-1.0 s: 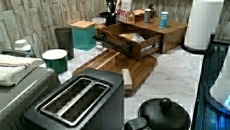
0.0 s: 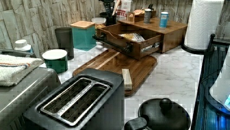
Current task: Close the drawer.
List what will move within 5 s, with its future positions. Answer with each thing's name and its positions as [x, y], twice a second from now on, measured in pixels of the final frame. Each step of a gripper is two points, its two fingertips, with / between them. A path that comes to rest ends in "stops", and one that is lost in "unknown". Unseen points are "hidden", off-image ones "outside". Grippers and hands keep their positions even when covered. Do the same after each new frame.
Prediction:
wooden drawer with black handle: [128, 41] [128, 41] [128, 41] [128, 41] [129, 41] [131, 40] [137, 38] [142, 36] [145, 35] stops
black robot gripper: [109, 16]/[111, 16] [107, 29]/[109, 29] [105, 42]/[107, 43] [104, 53]/[105, 53] [106, 52]/[108, 52] [109, 49]/[111, 49] [117, 45]/[119, 45] [125, 40]/[127, 40] [130, 38]/[132, 38] stops

